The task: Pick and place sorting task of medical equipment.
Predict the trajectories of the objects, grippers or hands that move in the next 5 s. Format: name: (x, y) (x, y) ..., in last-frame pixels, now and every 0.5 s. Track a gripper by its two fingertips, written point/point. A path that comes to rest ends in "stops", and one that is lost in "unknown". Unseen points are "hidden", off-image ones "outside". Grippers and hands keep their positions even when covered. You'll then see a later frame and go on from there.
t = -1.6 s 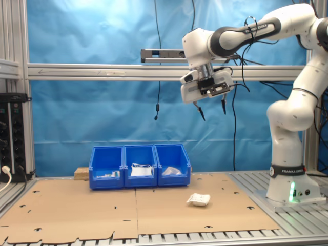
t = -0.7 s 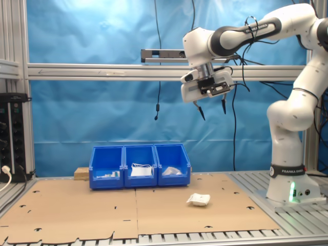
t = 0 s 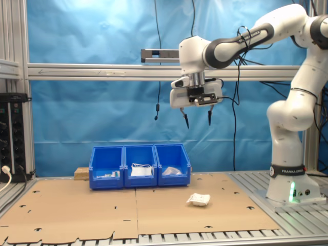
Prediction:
gripper: (190, 127)/(210, 124) (181, 157)/(201, 157) (182, 182)/(202, 183) (183, 188)/(201, 191) (191, 191)/(209, 195) (192, 193)/(210, 196) (192, 196)/(211, 199) (195, 201)/(213, 204) (196, 201)/(214, 204) (194, 200)/(212, 203) (192, 201)/(210, 204)

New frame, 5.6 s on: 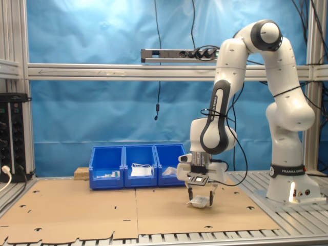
white wrapped bandage packet: (198, 202) (198, 202) (198, 202) (198, 201) (198, 199) (198, 198) (196, 190) (193, 170) (181, 141) (174, 126) (171, 137)
gripper: (192, 202)/(210, 205) (192, 202)/(211, 205) (191, 202)/(210, 205) (190, 202)/(209, 205) (195, 203)/(204, 204) (198, 203)/(201, 204) (196, 198)/(199, 199) (192, 177)/(195, 177) (175, 142)/(177, 142) (172, 128)/(175, 129) (169, 142)/(171, 142)

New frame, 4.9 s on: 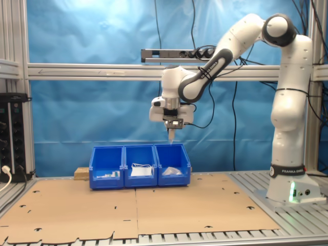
white wrapped bandage packet: (171, 134) (168, 147) (167, 149) (167, 148) (167, 148) (167, 147) (169, 155) (172, 164) (173, 170) stops
gripper: (170, 139)/(172, 139) (168, 152)/(170, 152) (166, 152)/(169, 152) (165, 152)/(168, 152) (167, 152)/(169, 152) (166, 150)/(169, 150) (166, 151)/(169, 151) (160, 151)/(176, 151) (160, 149)/(177, 148) (166, 143)/(184, 143) (169, 132)/(188, 131)

